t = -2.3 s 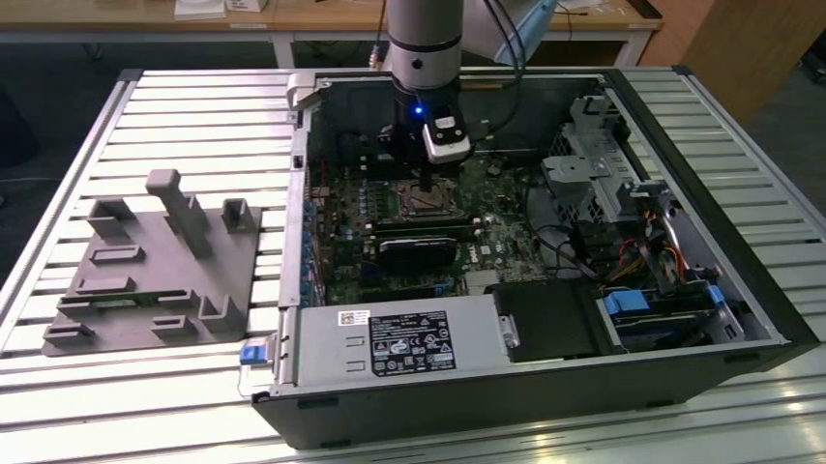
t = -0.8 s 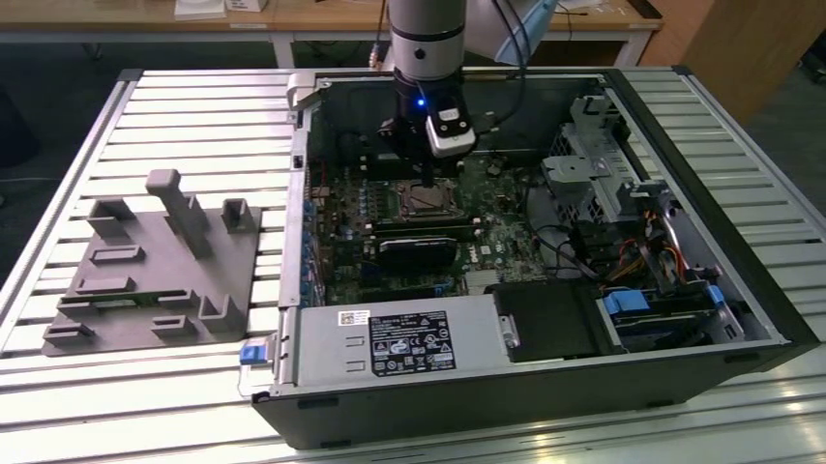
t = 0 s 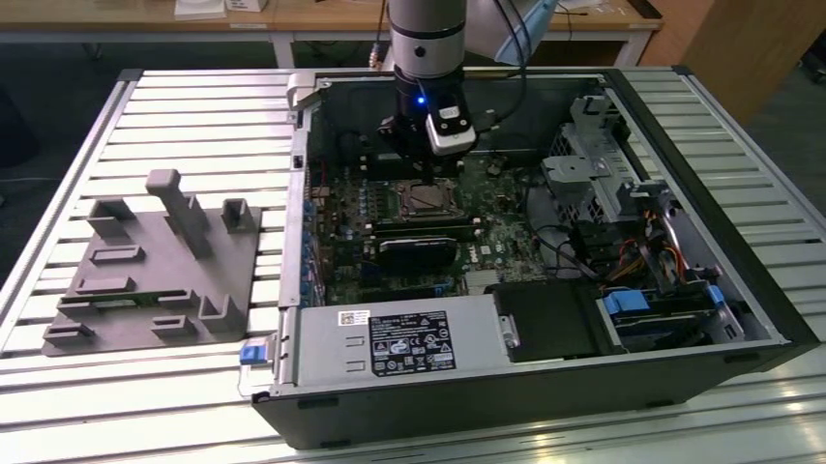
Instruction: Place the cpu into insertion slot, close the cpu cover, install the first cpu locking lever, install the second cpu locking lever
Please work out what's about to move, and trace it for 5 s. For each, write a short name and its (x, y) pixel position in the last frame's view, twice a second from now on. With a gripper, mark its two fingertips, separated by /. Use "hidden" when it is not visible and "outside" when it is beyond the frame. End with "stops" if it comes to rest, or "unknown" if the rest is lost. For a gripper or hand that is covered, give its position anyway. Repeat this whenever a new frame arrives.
gripper: (428, 188)/(428, 188) (428, 188)/(428, 188) (429, 189)/(428, 189) (430, 193)/(429, 193) (431, 198)/(431, 197) (433, 201)/(433, 201) (436, 205)/(436, 205) (437, 208)/(437, 208) stops

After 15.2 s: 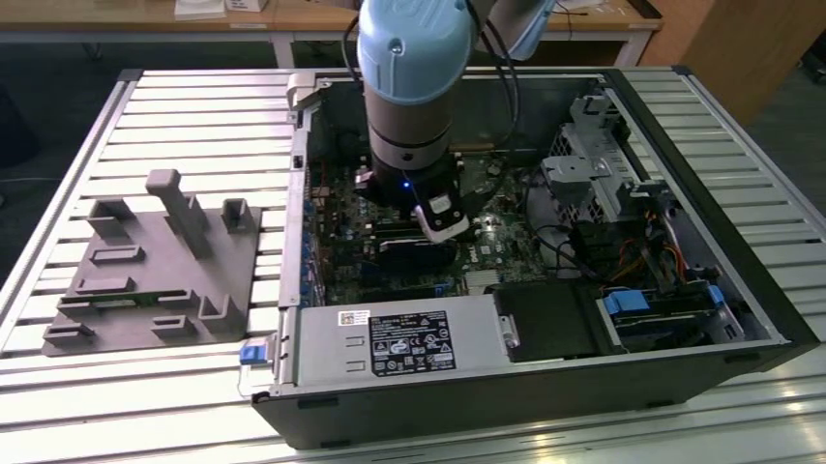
gripper: (407, 219)/(406, 219) (403, 219)/(403, 219) (402, 218)/(402, 218) (401, 218)/(401, 218) (401, 218)/(400, 218) (401, 216)/(401, 215) (401, 213)/(401, 212) (401, 211)/(401, 211) (401, 210)/(401, 210) (401, 206)/(401, 206) (402, 200)/(401, 200)

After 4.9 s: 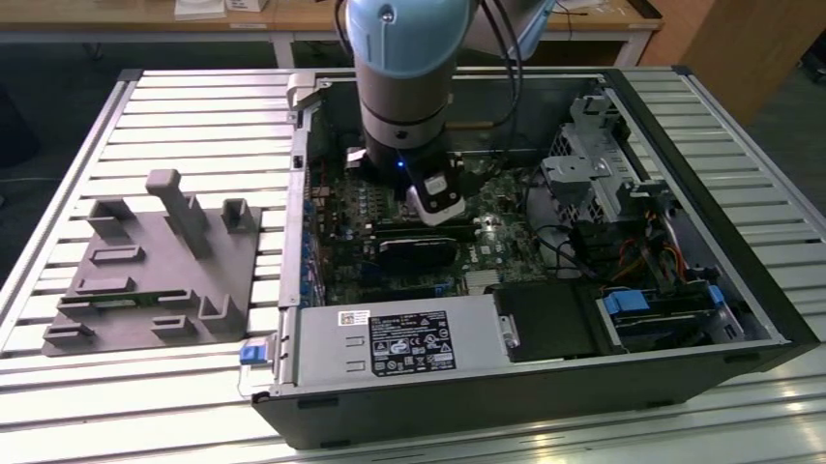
gripper: (402, 201)/(401, 201) (402, 194)/(402, 194) (403, 189)/(402, 189) (407, 193)/(406, 193) (412, 194)/(412, 194) (416, 197)/(415, 197) (417, 199)/(417, 199) (419, 202)/(418, 202) (418, 203)/(418, 203) (419, 208)/(418, 208) (418, 212)/(418, 212)

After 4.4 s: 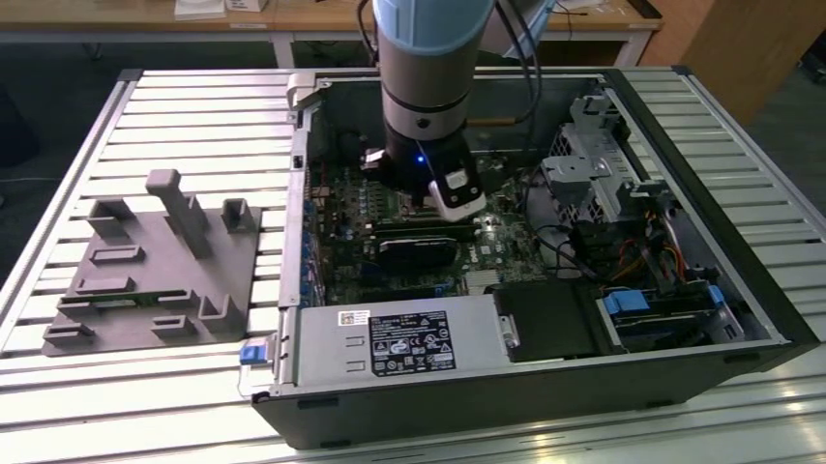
gripper: (419, 207)/(418, 207) (418, 211)/(418, 211) (417, 213)/(417, 213) (416, 214)/(416, 214) (416, 216)/(415, 216) (414, 218)/(413, 218) (411, 218)/(410, 218) stops

